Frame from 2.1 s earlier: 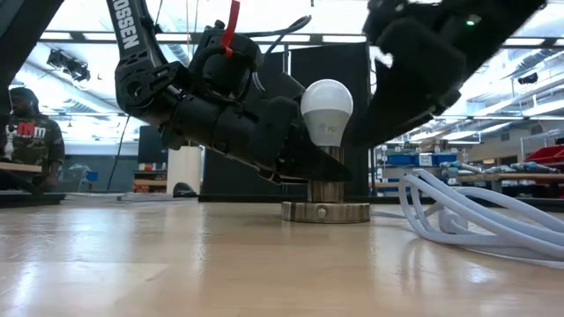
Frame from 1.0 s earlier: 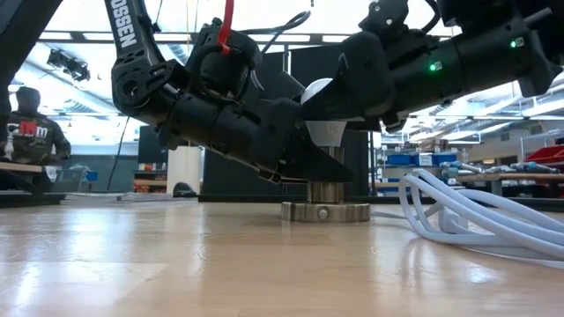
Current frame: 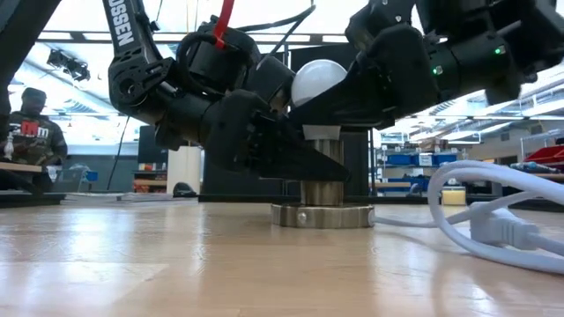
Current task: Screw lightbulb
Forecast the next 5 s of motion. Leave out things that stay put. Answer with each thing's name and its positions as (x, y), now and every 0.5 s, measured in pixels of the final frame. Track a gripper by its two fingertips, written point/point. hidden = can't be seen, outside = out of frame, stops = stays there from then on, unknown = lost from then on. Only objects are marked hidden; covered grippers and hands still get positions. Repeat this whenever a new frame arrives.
white light bulb: (322, 100) (323, 106) (323, 109) (323, 114) (323, 118) (319, 121) (315, 122) (316, 122) (318, 123) stops
coiled white power cord: (506, 221) (498, 219) (491, 222) (485, 222) (480, 222) (475, 222) (472, 222) stops
robot's left gripper: (351, 186)/(349, 186) (348, 188)/(349, 187) (347, 185)/(350, 185) (340, 173)/(351, 175) (341, 176)/(352, 176) (326, 168)/(339, 171) (311, 170)/(321, 172) (314, 174)/(324, 176) (315, 173)/(325, 174) (319, 167)/(328, 168) (324, 167)/(331, 167)
robot's right gripper: (289, 121)/(290, 127) (302, 116)/(301, 120) (335, 101)/(345, 114) (336, 112)/(357, 122) (311, 122)/(335, 128) (316, 122)/(339, 127) (315, 121)/(338, 129) (313, 121)/(335, 131) (313, 121)/(337, 131) (311, 122)/(335, 132) (309, 119)/(332, 130)

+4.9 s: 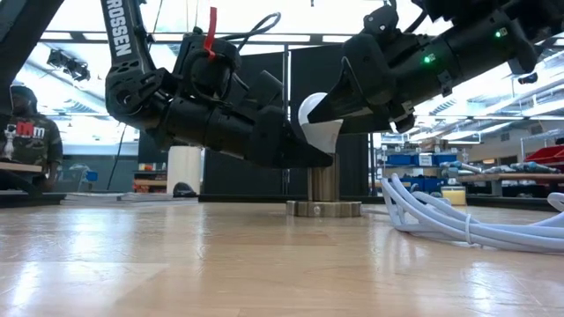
coiled white power cord: (470, 220) (470, 220) (470, 220) (476, 220) stops
robot's right gripper: (310, 120)/(333, 131) (304, 122)/(328, 129) (305, 133)/(321, 136) (304, 140)/(311, 143) (308, 143)/(301, 145) (321, 145)/(310, 148) (340, 116)/(343, 129) (352, 107)/(363, 123) (330, 118)/(336, 126) (313, 125)/(334, 133) (304, 124)/(340, 134)

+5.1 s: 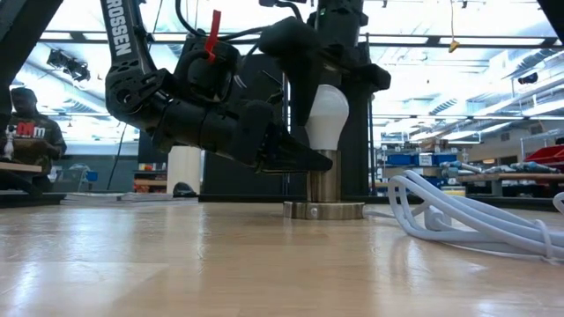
robot's right gripper: (302, 124)/(340, 134) (298, 138)/(340, 148) (305, 140)/(335, 147) (314, 139)/(327, 148) (336, 143)/(315, 147) (342, 147)/(303, 144) (327, 118)/(298, 119) (307, 116)/(334, 124) (303, 114)/(345, 125) (301, 128)/(341, 137) (305, 141)/(343, 150)

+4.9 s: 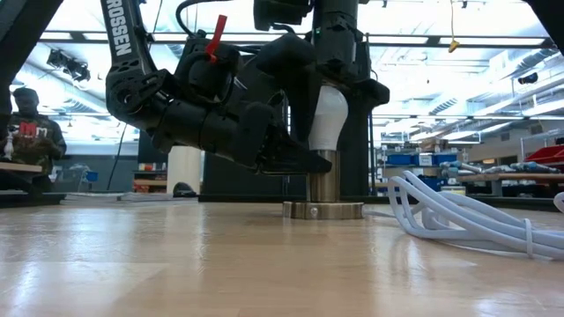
robot's right gripper: (303, 140)/(344, 151) (312, 142)/(336, 150) (334, 144)/(316, 148) (335, 143)/(299, 140) (323, 124)/(322, 130) (321, 127)/(341, 133) (369, 130)/(359, 120) (372, 85)/(375, 81) (369, 139)/(384, 130) (311, 142)/(334, 143) (361, 157)/(380, 149)

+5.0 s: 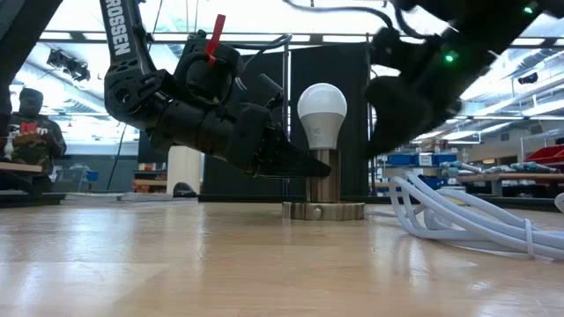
white light bulb: (323, 116) (323, 116) (324, 116) (324, 115) (393, 154) (462, 193) (481, 193) (489, 193) (448, 192) (403, 190) (389, 190)
robot's left gripper: (326, 182)/(329, 182) (326, 181)/(329, 181) (327, 181)/(329, 181) (327, 181)/(329, 180) (327, 181)/(329, 181) (313, 182)/(325, 182) (316, 166)/(328, 168) (292, 147)/(299, 146) (273, 69)/(269, 53) (211, 111)/(179, 105) (125, 143)/(67, 129)
robot's right gripper: (361, 157)/(380, 149) (320, 126)/(341, 128) (373, 158)/(395, 150) (325, 133)/(344, 133) (370, 160)/(386, 152) (396, 171)/(420, 165) (407, 175)/(431, 170) (422, 150)/(432, 147) (424, 90)/(414, 99) (469, 93)/(449, 108) (493, 106)/(468, 120)

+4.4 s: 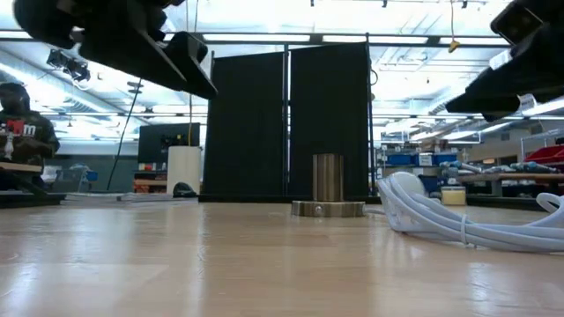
white light bulb: (405, 189) (392, 190) (378, 191) (369, 192) (379, 192) (400, 193) (421, 193) (455, 193) (490, 194) (505, 194) (503, 194)
robot's left gripper: (218, 109)/(190, 102) (138, 135)/(80, 123) (102, 156)/(43, 140) (113, 140)/(58, 121) (116, 105)/(61, 79) (101, 132)/(47, 112) (118, 78)/(73, 50) (125, 81)/(86, 55) stops
robot's right gripper: (463, 94)/(444, 107) (490, 99)/(465, 114) (492, 110)/(469, 126) (493, 105)/(469, 122) (497, 119)/(472, 133) (495, 96)/(470, 116) (489, 66)/(466, 92) (446, 77)/(440, 98) (430, 93)/(433, 110) stops

